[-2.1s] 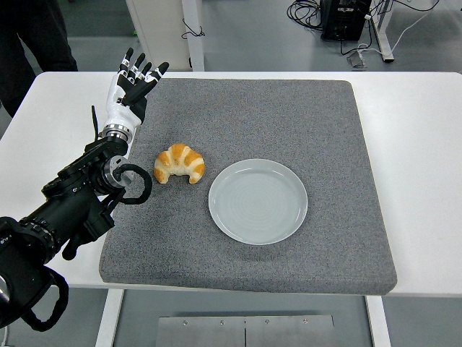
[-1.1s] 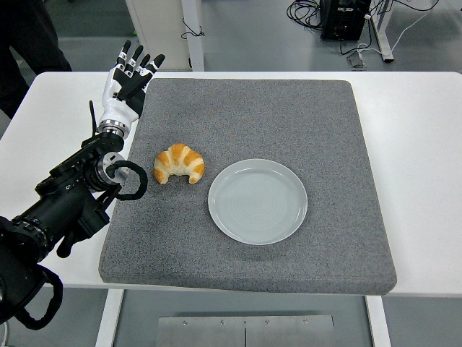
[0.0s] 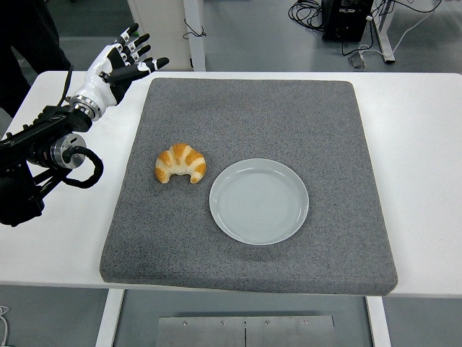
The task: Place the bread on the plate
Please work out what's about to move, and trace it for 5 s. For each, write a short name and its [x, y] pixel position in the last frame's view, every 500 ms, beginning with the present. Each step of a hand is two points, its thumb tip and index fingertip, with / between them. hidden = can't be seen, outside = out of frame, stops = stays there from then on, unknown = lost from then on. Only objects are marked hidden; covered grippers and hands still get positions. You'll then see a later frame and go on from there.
golden croissant: [179, 163] [179, 163] [179, 163] [179, 163] [179, 163] [179, 163] [179, 163] [182, 162] [184, 157] [185, 130] [185, 85]
black and white robot hand: [167, 61]/[136, 25] [181, 100]/[164, 47] [181, 138]/[187, 75] [177, 168]/[202, 106] [175, 176]/[203, 118] [180, 179]/[206, 122] [177, 179]/[200, 123] [183, 178]/[204, 141] [187, 172]/[206, 146] [188, 145]/[206, 119] [189, 101]/[207, 72]

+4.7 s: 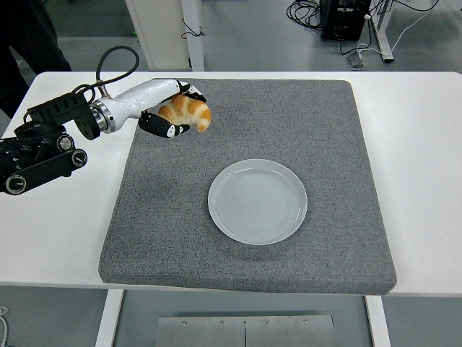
golden croissant: [185, 112] [185, 63] [196, 38] [237, 67] [263, 107] [267, 144] [266, 171] [264, 186] [262, 195] [261, 199] [261, 199]
black and white robot hand: [188, 128]/[206, 100] [190, 80]/[208, 49] [201, 57]/[220, 23] [241, 85]/[265, 52] [265, 124]/[292, 94] [268, 161]/[296, 136] [266, 186]/[295, 165] [264, 199]/[291, 179] [262, 208]/[290, 187] [259, 215]/[295, 181] [264, 196]/[299, 136]

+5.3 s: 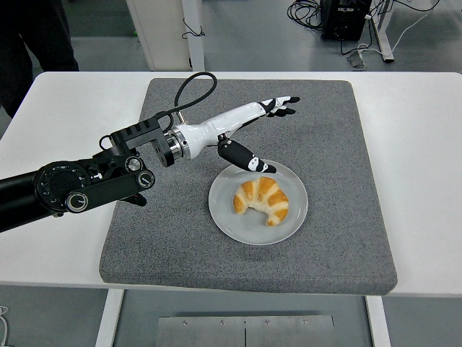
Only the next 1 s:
black and white robot hand: [275, 171]/[299, 99] [247, 96]/[234, 27] [202, 72]/[167, 31]

